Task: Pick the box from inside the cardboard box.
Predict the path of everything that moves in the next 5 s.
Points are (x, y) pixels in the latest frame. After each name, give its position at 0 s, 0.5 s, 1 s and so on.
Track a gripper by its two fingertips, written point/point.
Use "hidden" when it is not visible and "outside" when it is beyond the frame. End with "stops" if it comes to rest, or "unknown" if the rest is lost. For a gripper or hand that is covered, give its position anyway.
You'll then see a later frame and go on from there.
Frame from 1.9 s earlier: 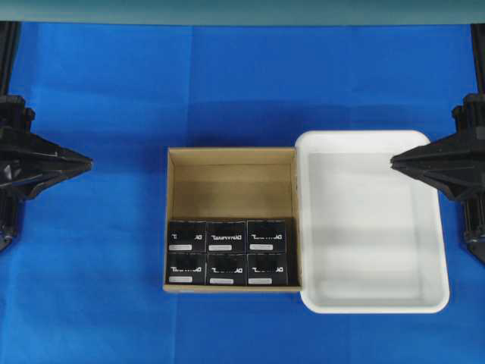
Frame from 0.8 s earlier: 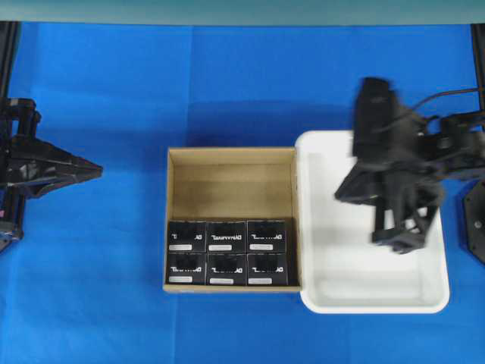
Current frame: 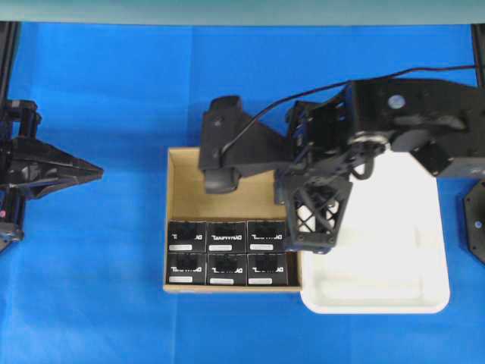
small black Dynamixel box: (267, 237) (267, 237) (267, 237) (267, 237) (267, 237) (267, 237) (267, 237) (266, 220) (266, 199) (266, 197) (266, 195)
robot's right gripper: (281, 203)/(281, 203) (273, 208)/(273, 205) (272, 248)/(268, 192) (261, 251)/(258, 198) (263, 255)/(261, 204) (261, 256)/(259, 205) (263, 255)/(261, 205) (263, 235)/(262, 187) (263, 210)/(262, 163) (262, 206)/(261, 159) (261, 188)/(260, 134)

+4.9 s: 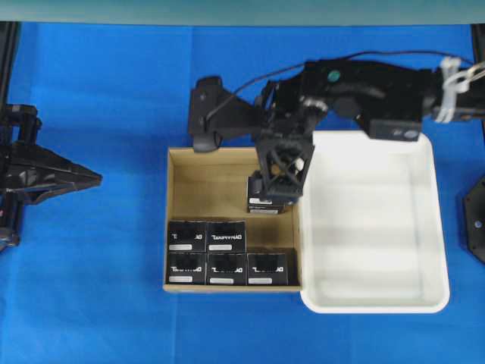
robot's right gripper: (260, 194)/(259, 141) (264, 168)/(262, 108) (257, 159)/(255, 96) (260, 180)/(259, 125) (262, 204)/(260, 153) (261, 210)/(258, 161) (261, 213)/(258, 165) (265, 218)/(262, 172) (264, 220)/(261, 174) (259, 215)/(259, 186) (260, 215)/(259, 186)

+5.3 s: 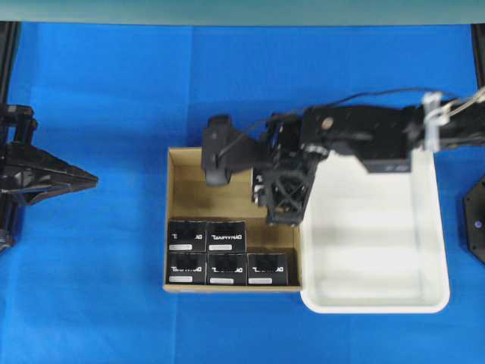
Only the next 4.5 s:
small black Dynamixel box: (271, 184) (294, 136) (299, 100) (314, 119) (329, 139) (344, 159) (340, 162) (336, 165) (332, 168) (332, 168)
robot's right gripper: (264, 204)/(264, 174) (289, 161)/(288, 124) (295, 125)/(295, 82) (336, 135)/(336, 96) (359, 162)/(356, 128) (341, 176)/(339, 146) (329, 182)/(327, 154) (328, 183)/(326, 155) (327, 191)/(324, 147) (324, 178)/(323, 131)

